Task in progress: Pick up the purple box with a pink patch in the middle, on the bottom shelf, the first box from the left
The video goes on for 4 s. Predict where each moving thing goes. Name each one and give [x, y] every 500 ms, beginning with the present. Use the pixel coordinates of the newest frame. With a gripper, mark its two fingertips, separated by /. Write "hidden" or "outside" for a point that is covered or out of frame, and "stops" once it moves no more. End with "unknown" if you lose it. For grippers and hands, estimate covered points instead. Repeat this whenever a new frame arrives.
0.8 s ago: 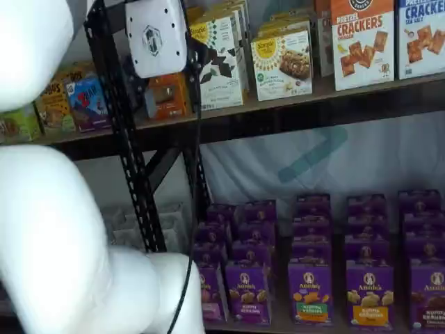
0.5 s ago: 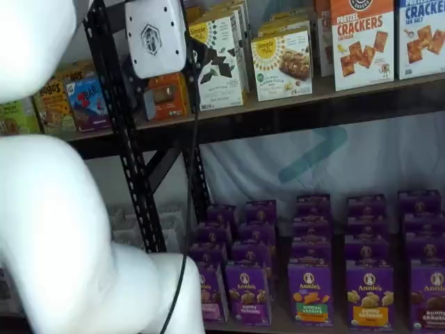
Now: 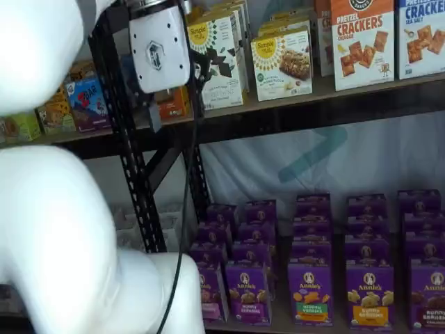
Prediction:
gripper: [158, 126]/[197, 119] [161, 158]/[198, 154] [169, 195]/[203, 195] [186, 232]/[218, 231] [203, 260]/[233, 259] [214, 278]/[242, 277] [215, 283]/[242, 283] [216, 282]/[241, 281] [212, 275]/[235, 275]

